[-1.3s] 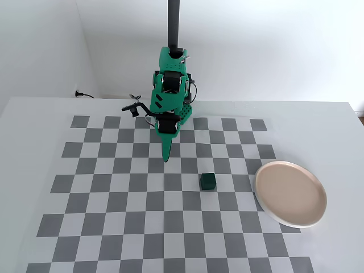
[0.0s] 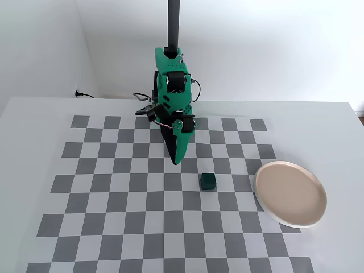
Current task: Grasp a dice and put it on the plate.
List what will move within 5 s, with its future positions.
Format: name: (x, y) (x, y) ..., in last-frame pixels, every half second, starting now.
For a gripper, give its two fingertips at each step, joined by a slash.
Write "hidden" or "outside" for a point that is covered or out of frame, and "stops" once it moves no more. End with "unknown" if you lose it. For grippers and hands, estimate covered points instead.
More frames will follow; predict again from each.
dark green cube: (208, 181) (208, 181) (208, 181) (208, 181) (208, 181) (208, 182) (206, 182) (231, 175) (263, 166) (276, 177) (287, 185)
gripper: (176, 166)/(176, 166) (182, 166)/(202, 163) (192, 165)/(216, 158) (200, 172)/(226, 164) (202, 185)/(227, 177) (201, 192)/(222, 186) (201, 193)/(210, 190) (223, 189)/(232, 185) (261, 178)/(268, 172) (285, 188)/(291, 181) (289, 196)/(298, 186)

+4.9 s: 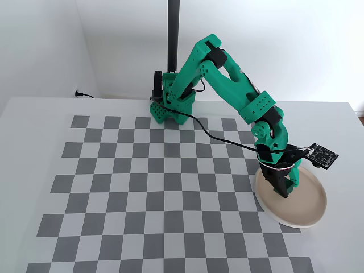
gripper: (286, 196)/(295, 187) (286, 192)/(297, 181) (273, 155)/(278, 152) (220, 147)/(221, 147) (180, 157)/(180, 157) (164, 166)/(164, 166) (158, 166)/(158, 166) stops

